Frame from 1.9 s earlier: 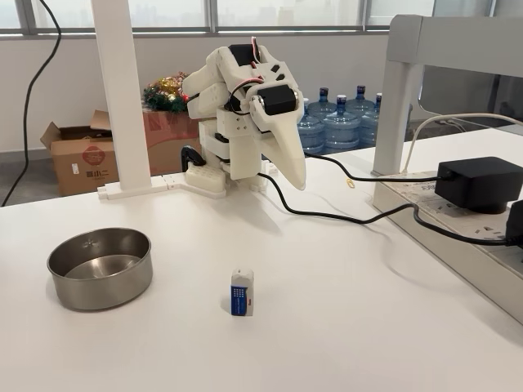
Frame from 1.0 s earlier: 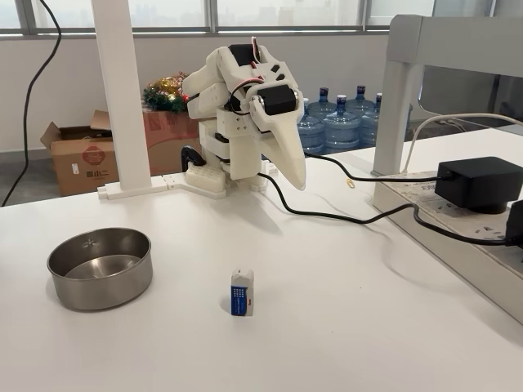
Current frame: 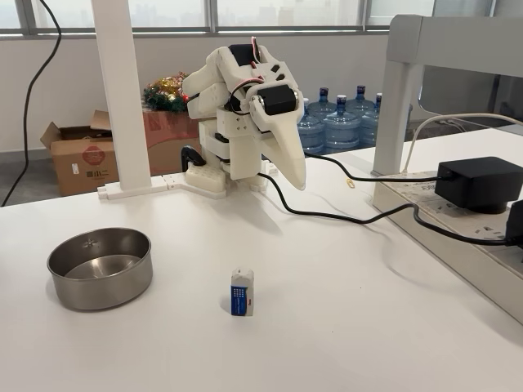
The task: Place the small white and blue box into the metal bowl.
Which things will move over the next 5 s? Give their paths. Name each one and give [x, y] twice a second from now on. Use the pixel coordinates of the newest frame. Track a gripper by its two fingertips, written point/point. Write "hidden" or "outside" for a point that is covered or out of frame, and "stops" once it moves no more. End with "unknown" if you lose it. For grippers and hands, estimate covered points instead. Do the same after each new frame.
gripper: [304, 190]/[305, 190] [304, 190]/[305, 190] [304, 190]/[305, 190] [304, 190]/[305, 190] [304, 190]/[304, 190] [287, 197]/[287, 197] [290, 197]/[289, 197] [254, 216]/[253, 216] [254, 245]/[232, 245] [258, 277]/[225, 279] [266, 300]/[218, 304]

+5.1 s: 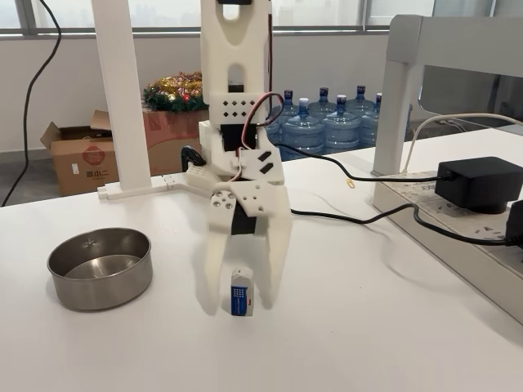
small white and blue box: [242, 292] [250, 292] [226, 282] [161, 245] [107, 215] [107, 225] [120, 268] stops
gripper: [273, 304]/[226, 309] [274, 308]/[247, 311] [239, 296]/[224, 297] [159, 238]/[145, 237] [102, 224]/[91, 222] [101, 225]/[84, 221] [167, 207]/[136, 204] [303, 159]/[289, 132] [357, 163]/[366, 136] [315, 189]/[327, 176] [312, 191]/[324, 178]

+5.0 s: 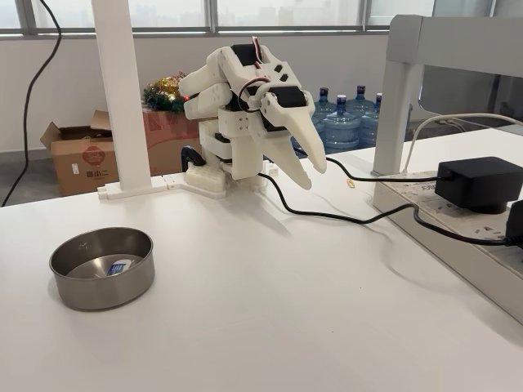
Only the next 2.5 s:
gripper: [312, 191]/[324, 178] [312, 191]/[324, 178] [311, 191]/[323, 179] [310, 190]/[310, 189] stops

